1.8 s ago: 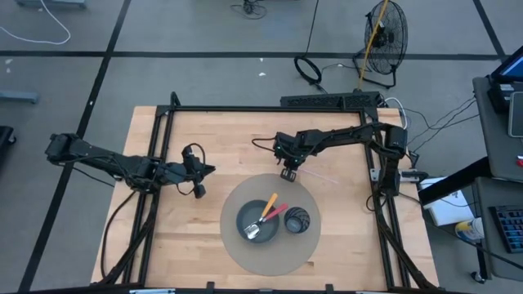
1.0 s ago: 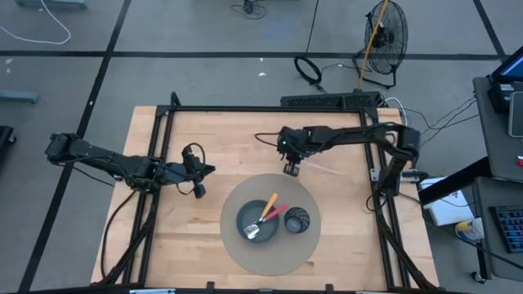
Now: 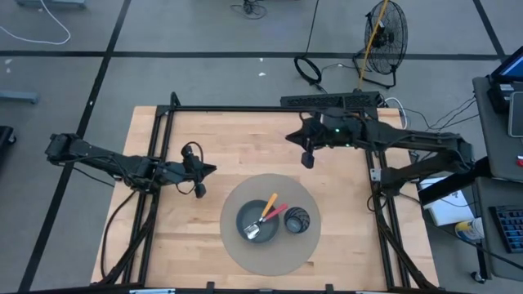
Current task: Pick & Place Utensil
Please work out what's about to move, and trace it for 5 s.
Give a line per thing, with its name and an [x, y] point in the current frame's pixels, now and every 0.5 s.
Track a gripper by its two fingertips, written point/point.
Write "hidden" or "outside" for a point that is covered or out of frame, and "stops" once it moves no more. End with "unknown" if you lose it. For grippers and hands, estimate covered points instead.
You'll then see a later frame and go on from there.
pink straw: [297, 143] [288, 161] [287, 192] [299, 209] [312, 203] [308, 204] [303, 206] [299, 206] stops
robot's right gripper: [286, 137]/[286, 137] [284, 156]/[284, 156] [288, 190]/[288, 190] [311, 205]/[311, 205] [324, 192]/[324, 192] [314, 197]/[314, 197] [304, 199]/[304, 199] [297, 199]/[297, 199] [298, 202]/[297, 197] [302, 200]/[301, 191] [298, 192]/[300, 180]

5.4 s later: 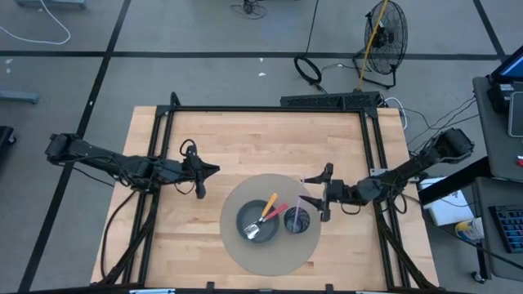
robot's left gripper: [220, 167]/[220, 169] [220, 167]/[220, 169] [220, 168]/[220, 169] [220, 168]/[220, 169] [221, 167]/[221, 168] [225, 175]/[225, 177] [221, 163]/[221, 165] [207, 163]/[207, 165] [201, 163]/[201, 165] stops
robot's right gripper: [299, 195]/[301, 181] [299, 200]/[300, 185] [302, 194]/[305, 180] [308, 199]/[309, 185] [316, 201]/[316, 185] [314, 191]/[314, 176] [315, 178]/[314, 164] [324, 176]/[324, 163] [326, 173]/[327, 160] [325, 175]/[326, 162] [329, 179]/[329, 165]

